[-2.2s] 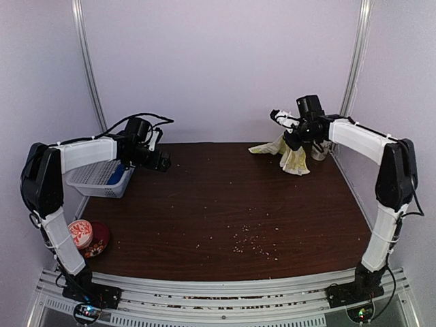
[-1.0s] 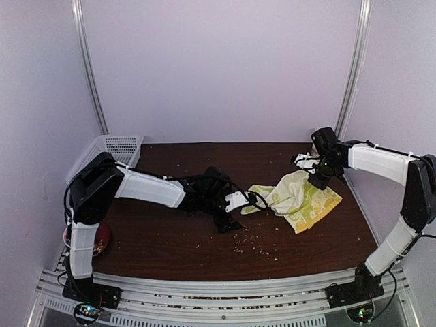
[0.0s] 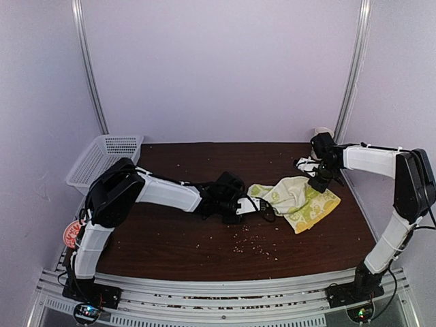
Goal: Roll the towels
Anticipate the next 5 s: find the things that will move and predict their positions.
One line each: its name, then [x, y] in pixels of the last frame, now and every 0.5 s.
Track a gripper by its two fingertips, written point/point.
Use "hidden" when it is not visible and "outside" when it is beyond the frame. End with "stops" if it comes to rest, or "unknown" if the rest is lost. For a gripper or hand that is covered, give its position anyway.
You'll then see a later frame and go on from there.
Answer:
green and white patterned towel: [298, 201] [298, 203] [296, 204] [296, 204] [296, 204] [290, 203] [270, 177] [262, 179] [253, 203] [247, 207] [245, 203]
robot's left gripper: [244, 210]/[244, 211] [237, 205]/[238, 206] [234, 206]/[234, 207] [233, 204]/[234, 205] [233, 204]/[233, 205] [232, 195]/[233, 195] [207, 147]/[208, 148] [179, 155]/[180, 156] [174, 169]/[175, 170] [193, 178]/[193, 178] [184, 176]/[185, 177]
robot's right gripper: [316, 184]/[316, 183] [313, 185]/[327, 167] [329, 191]/[341, 188] [325, 195]/[332, 196] [332, 197]/[332, 197] [327, 190]/[327, 190] [328, 149]/[328, 149] [346, 145]/[346, 145] [324, 163]/[324, 163] [302, 179]/[302, 179] [300, 168]/[300, 168]

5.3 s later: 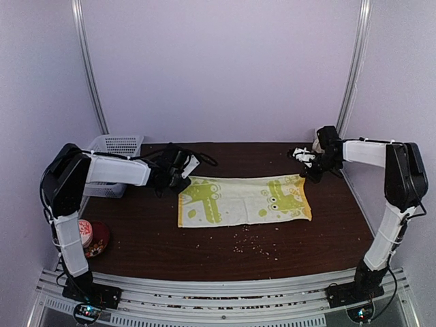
green and white patterned towel: [244, 200] [245, 206] [246, 208] [247, 211] [248, 212] stops
robot's left gripper: [180, 177]/[181, 178] [183, 185]/[184, 185] [183, 196]/[184, 196] [182, 203]/[182, 204] [185, 209]/[186, 210] [185, 212]/[185, 213] [183, 213]/[184, 213] [185, 215]/[185, 215] [180, 210]/[190, 227] [180, 179]/[198, 198] [188, 187]/[197, 196]
robot's right gripper: [301, 175]/[301, 175] [305, 188]/[305, 188] [309, 195]/[309, 195] [312, 204]/[312, 204] [314, 208]/[314, 207] [315, 210]/[315, 210] [316, 205]/[316, 205] [317, 210]/[317, 210] [319, 219]/[317, 206] [306, 191]/[314, 168] [300, 195]/[313, 175]

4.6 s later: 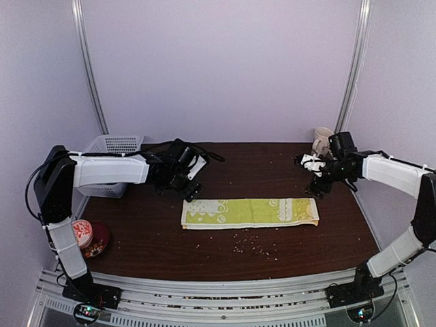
green and white patterned towel: [250, 213] [250, 213] [250, 213] [249, 212] [238, 209] stops
robot's left gripper: [183, 177]/[198, 192] [188, 188]/[197, 197] [188, 195]/[197, 203] [185, 194]/[194, 202] [176, 192]/[186, 199] [173, 190]/[185, 199] [162, 183]/[183, 198] [148, 162]/[174, 174] [157, 175]/[180, 191] stops
robot's right gripper: [303, 192]/[312, 169] [301, 197]/[314, 177] [304, 201]/[317, 182] [305, 198]/[316, 177] [305, 215]/[312, 193] [305, 215]/[312, 192] [307, 190]/[319, 169] [300, 169]/[319, 159] [302, 194]/[316, 193] [301, 206]/[312, 206] [299, 206]/[307, 206]

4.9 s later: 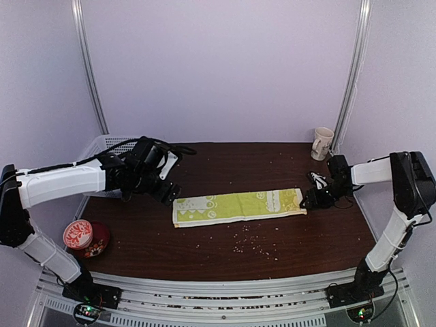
green and white patterned towel: [240, 207] [240, 207] [242, 206] [245, 206] [246, 205] [238, 204] [226, 204] [220, 206] [217, 206] [217, 207] [215, 209]
robot's right gripper: [300, 206]/[309, 206] [299, 207]/[305, 207] [302, 206]/[302, 206] [307, 202]/[307, 202] [308, 193]/[308, 193] [279, 181]/[279, 181] [236, 180]/[236, 180] [214, 192]/[214, 192] [210, 194]/[210, 194] [208, 188]/[208, 188] [198, 200]/[205, 192]

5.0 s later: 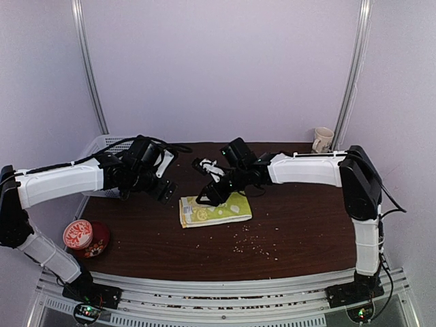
robot's left gripper: [152, 175]/[175, 192] [163, 182]/[183, 196] [197, 205]/[207, 211] [196, 217]/[206, 223] [189, 222]/[199, 228] [192, 191]/[212, 202] [200, 189]/[203, 190] [194, 196]/[194, 196] [191, 198]/[196, 200] [176, 181]/[197, 187] [172, 181]/[194, 188]
robot's right gripper: [198, 201]/[205, 193] [216, 181]/[220, 178] [227, 187]/[227, 187] [233, 195]/[234, 195] [236, 194]/[237, 194] [235, 192]/[238, 190] [241, 198]/[241, 198] [243, 215]/[243, 215] [244, 216]/[244, 216] [245, 211]/[246, 211] [243, 178]/[243, 178]

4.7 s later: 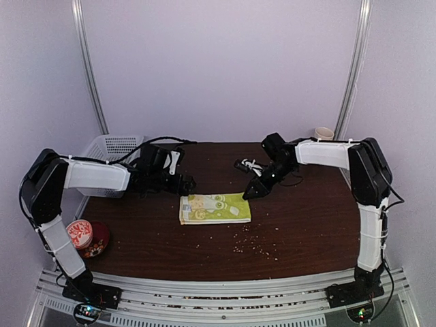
green and white patterned towel: [215, 208] [220, 206] [224, 205] [231, 204] [239, 204] [247, 205] [251, 200] [253, 194] [255, 190] stops
robot's left gripper: [174, 180]/[196, 185] [170, 184]/[193, 192] [162, 185]/[185, 195] [160, 185]/[182, 198] [160, 182]/[182, 194] [159, 182]/[181, 193] [159, 181]/[181, 192] [149, 175]/[172, 187] [128, 142]/[154, 148] [193, 166]/[212, 193] [226, 195]/[229, 224]
robot's right gripper: [244, 198]/[246, 196] [240, 184]/[240, 184] [243, 194]/[243, 194] [277, 205]/[278, 204] [258, 173]/[260, 171] [240, 191]/[241, 188] [247, 179]/[249, 177] [259, 159]/[266, 154] [293, 134]/[316, 120] [283, 155]/[302, 137] [293, 155]/[311, 138]

